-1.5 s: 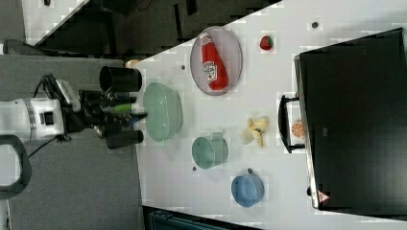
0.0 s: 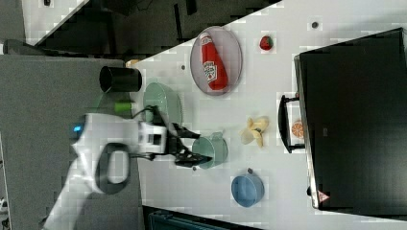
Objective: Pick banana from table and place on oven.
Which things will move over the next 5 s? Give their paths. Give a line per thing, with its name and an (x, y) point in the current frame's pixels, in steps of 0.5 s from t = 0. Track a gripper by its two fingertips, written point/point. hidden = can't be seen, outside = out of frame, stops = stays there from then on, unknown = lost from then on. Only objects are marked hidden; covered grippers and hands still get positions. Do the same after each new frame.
black robot gripper: (200, 136)/(212, 158) (216, 124)/(231, 144) (235, 124)/(249, 144) (240, 131)/(251, 144) (232, 130)/(239, 139) (216, 126)/(220, 132) (167, 128)/(171, 135) (185, 130)/(190, 138) (248, 132)/(252, 141) (310, 135)/(315, 145) (311, 129)/(327, 143)

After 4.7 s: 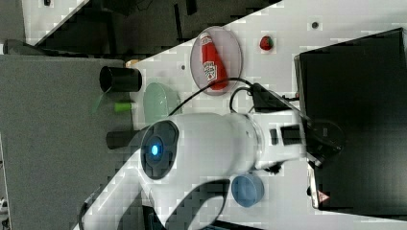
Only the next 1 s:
black robot gripper: (337, 136)/(342, 146) (291, 123)/(315, 141) (264, 116)/(300, 139)

